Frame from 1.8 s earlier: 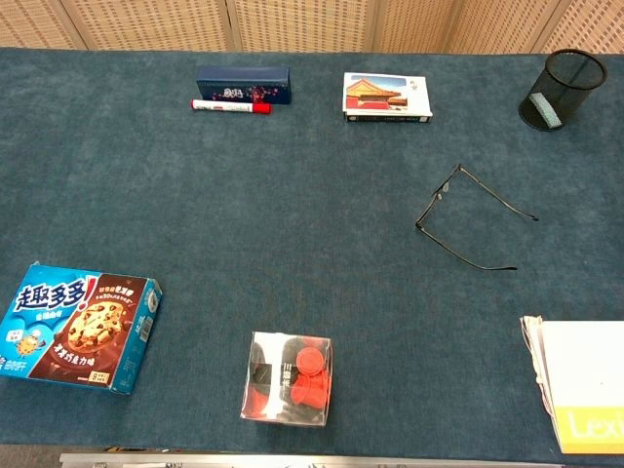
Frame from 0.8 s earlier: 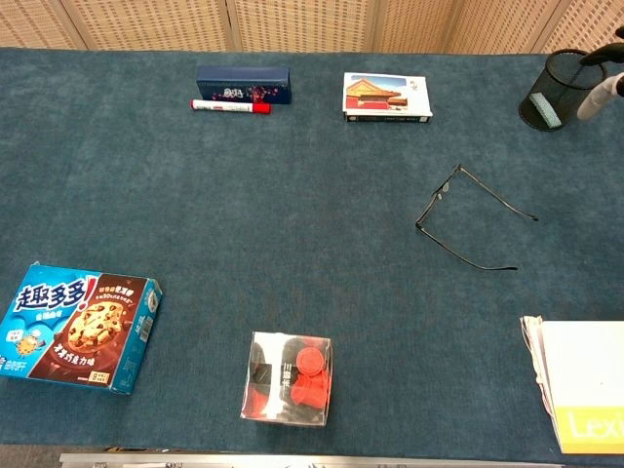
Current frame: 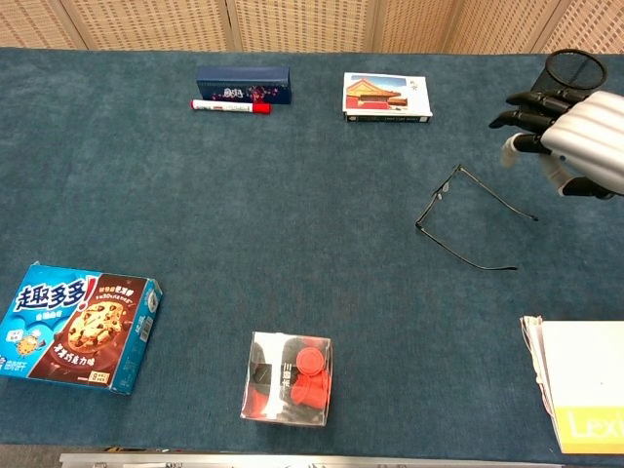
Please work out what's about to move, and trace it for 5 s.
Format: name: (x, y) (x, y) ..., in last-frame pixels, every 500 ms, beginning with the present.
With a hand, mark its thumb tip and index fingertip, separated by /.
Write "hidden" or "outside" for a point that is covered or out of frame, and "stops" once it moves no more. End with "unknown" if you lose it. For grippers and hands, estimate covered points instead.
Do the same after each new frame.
thin black-framed eyeglasses: (465, 214) (465, 214) (465, 214) (465, 214) (456, 209) (436, 183) (432, 173) (420, 166) stops
silver and black robot hand: (543, 157)/(507, 164) (515, 178)/(479, 185) (491, 192)/(461, 199) (473, 196)/(448, 204) (455, 189)/(430, 196) (438, 178)/(415, 185) (434, 175)/(412, 181) (436, 182)/(413, 190) (428, 186)/(406, 193) (432, 178)/(408, 185) (435, 146)/(407, 150)

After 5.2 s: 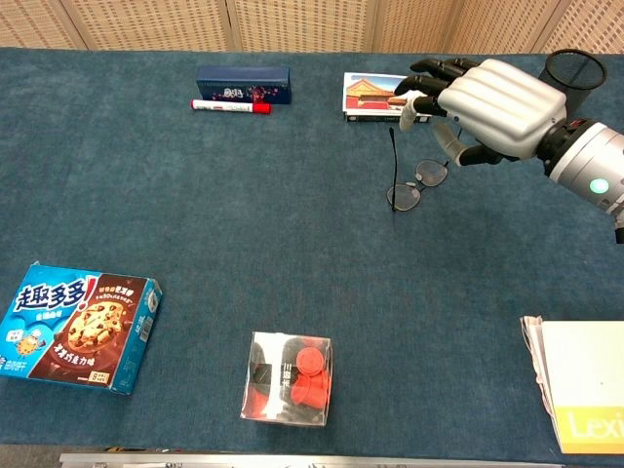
thin black-framed eyeglasses: (422, 168) (422, 168) (422, 168) (422, 168) (422, 168) (422, 168) (422, 168) (420, 170) (417, 174) (416, 178) (414, 180)
silver and black robot hand: (436, 128)/(405, 128) (434, 102)/(403, 82) (477, 58)/(446, 23) (482, 66)/(452, 33) (477, 83)/(450, 51) (467, 93)/(440, 61) (456, 96)/(430, 65) (442, 111)/(417, 82) (434, 134)/(407, 108) (431, 153)/(404, 128) (429, 166)/(404, 142)

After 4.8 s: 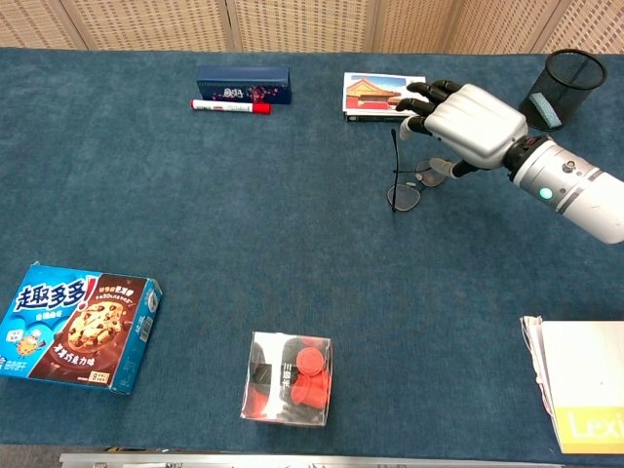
silver and black robot hand: (431, 163)/(404, 138) (427, 171)/(404, 147) (424, 177)/(404, 153) (429, 173)/(401, 149) (418, 171)/(392, 147) (413, 175)/(388, 152) (413, 175)/(387, 152) (407, 139)/(378, 111) (393, 118)/(361, 86) (384, 132)/(352, 103) (400, 144)/(369, 119)

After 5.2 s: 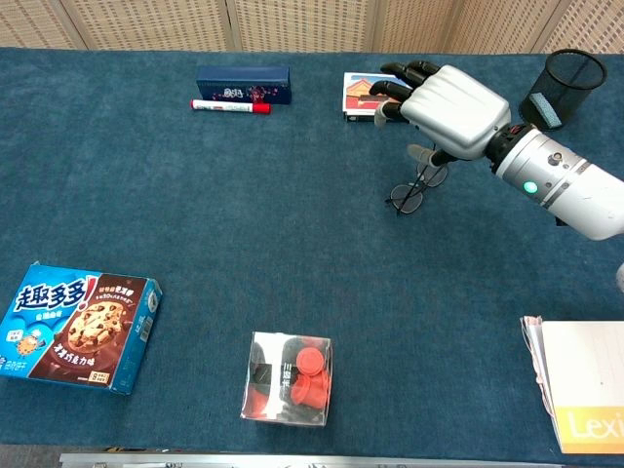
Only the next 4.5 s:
silver and black robot hand: (409, 149)/(379, 125) (419, 161)/(390, 139) (421, 164)/(393, 141) (423, 161)/(395, 137) (431, 165)/(406, 140) (436, 176)/(410, 154) (434, 169)/(408, 143) (496, 131)/(470, 86) outside outside

